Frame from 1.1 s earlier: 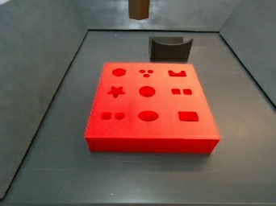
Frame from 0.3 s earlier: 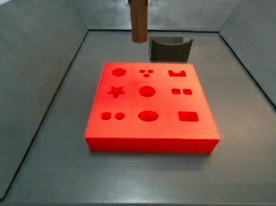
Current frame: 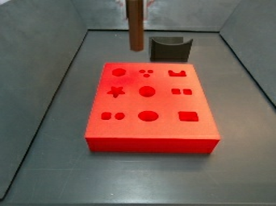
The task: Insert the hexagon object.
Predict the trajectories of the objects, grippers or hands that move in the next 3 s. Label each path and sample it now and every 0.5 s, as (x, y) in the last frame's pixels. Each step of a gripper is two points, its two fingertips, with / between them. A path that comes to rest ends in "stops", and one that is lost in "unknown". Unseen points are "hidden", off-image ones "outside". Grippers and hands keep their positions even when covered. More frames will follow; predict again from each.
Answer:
brown hexagonal peg: (136, 24) (124, 39) (114, 47) (117, 52) (112, 55) (114, 58) (112, 61)
robot gripper: (127, 19)/(145, 19) (114, 36)/(132, 36) (104, 45)/(122, 44) (107, 50)/(125, 49) (102, 53)/(120, 52) (104, 56)/(122, 56) (103, 60)/(120, 60)

